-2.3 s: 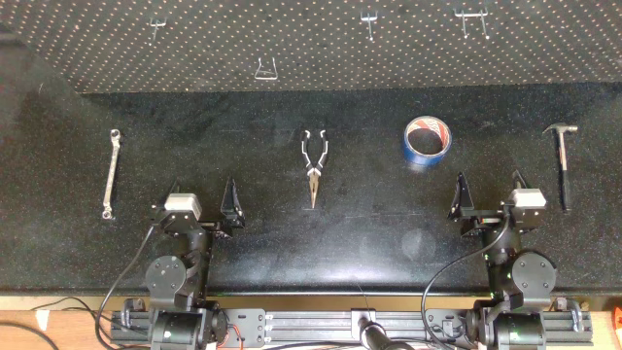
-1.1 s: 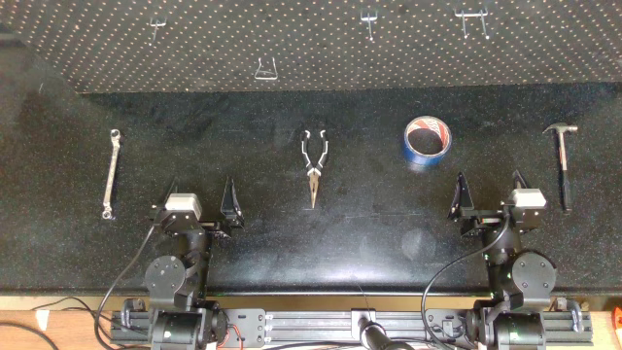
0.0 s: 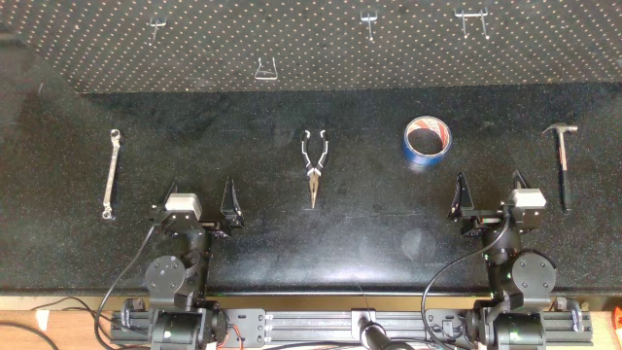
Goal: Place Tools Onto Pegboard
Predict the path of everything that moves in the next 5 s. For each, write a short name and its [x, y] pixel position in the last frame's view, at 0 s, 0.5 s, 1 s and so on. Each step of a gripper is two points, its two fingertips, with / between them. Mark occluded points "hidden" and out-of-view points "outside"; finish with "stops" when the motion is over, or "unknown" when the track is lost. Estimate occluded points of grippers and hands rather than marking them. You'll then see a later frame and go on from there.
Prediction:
silver ring wrench: [112, 174] [112, 174] [112, 174] [112, 174] [113, 174] [80, 141] [117, 103] [158, 92] stops
left gripper: [177, 176]/[229, 175] [181, 178]/[235, 182] [101, 179]/[149, 183] [93, 177]/[136, 180] [105, 175]/[126, 176] [78, 144]/[87, 143] [115, 109]/[124, 108] [155, 99]/[165, 98] stops

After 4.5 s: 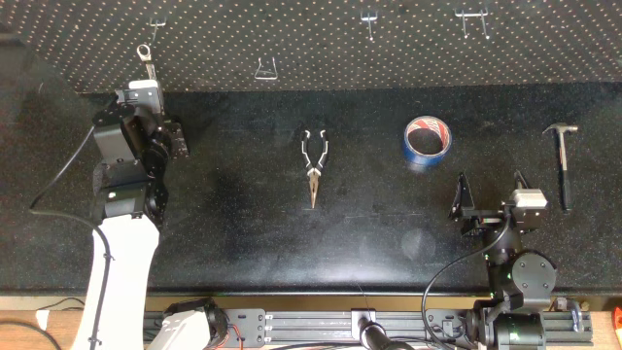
silver ring wrench: [158, 96] [157, 96] [161, 96] [161, 95] [167, 77] [176, 54] stops
black and white needle-nose pliers: [314, 165] [314, 165] [314, 165] [314, 165] [314, 165] [314, 165] [314, 165] [314, 165] [315, 164] [316, 164] [307, 151]
left gripper: [155, 102]/[165, 101] [154, 101]/[164, 100] [158, 102]/[167, 101] [158, 101]/[168, 100] [152, 99]/[178, 101] [168, 110]/[216, 114] [266, 157]/[312, 155] [295, 153]/[339, 153] [299, 152]/[335, 152] [302, 151]/[332, 152] [296, 139]/[320, 140]

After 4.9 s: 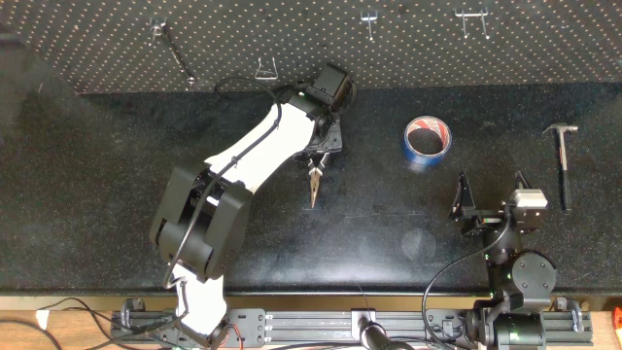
black and white needle-nose pliers: [317, 163] [270, 101] [242, 64] hidden hidden hidden hidden hidden [265, 67] stops
left gripper: [305, 151]/[329, 152] [259, 94]/[281, 92] [241, 56]/[261, 52] [253, 48]/[274, 45] [252, 49]/[273, 46] [252, 55]/[273, 52] [246, 58]/[280, 54] [207, 87]/[254, 79] [160, 163]/[201, 146] [168, 179]/[218, 171] [172, 178]/[225, 175]
right gripper: [463, 172]/[518, 171] [463, 172]/[518, 171] [463, 172]/[518, 171] [463, 172]/[518, 171] [463, 172]/[518, 171] [463, 172]/[518, 171] [463, 172]/[518, 171] [463, 172]/[518, 171] [463, 172]/[518, 171] [463, 172]/[518, 171] [442, 151]/[495, 150]

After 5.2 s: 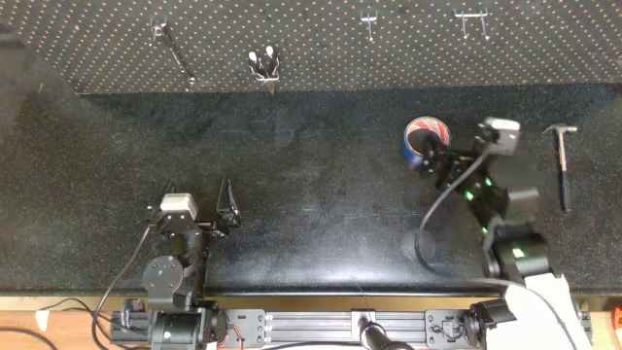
blue tape roll: [427, 141] hidden [415, 106] [388, 65] [375, 52] [372, 47] stops
right gripper: [428, 136]/[479, 135] [399, 142]/[428, 140] [392, 111]/[401, 109] [362, 75]/[370, 73] [349, 63]/[358, 62] [345, 60]/[358, 59] [344, 93]/[372, 84] [427, 148]/[466, 141] [533, 195]/[577, 196] [547, 202]/[582, 203] [548, 189]/[577, 189]

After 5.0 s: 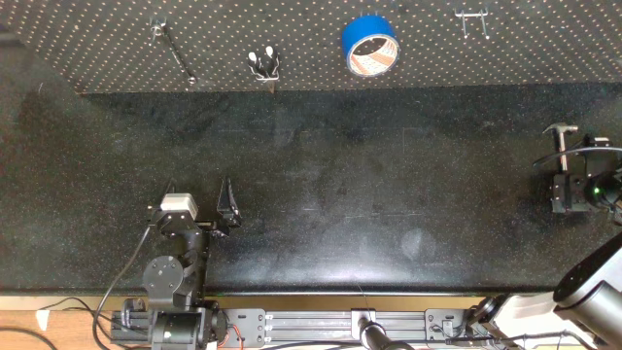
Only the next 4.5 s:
claw hammer with black grip: [563, 164] [561, 164] [559, 164] [558, 164] [527, 122] [502, 88] [492, 72] [472, 44] stops
right gripper: [548, 189]/[577, 189] [552, 189]/[574, 188] [555, 189]/[571, 187] [559, 189]/[568, 187] [533, 155]/[544, 151] [511, 124]/[523, 120] [500, 103]/[511, 99] [486, 104]/[523, 88] [460, 121]/[517, 94] [447, 162]/[506, 148]

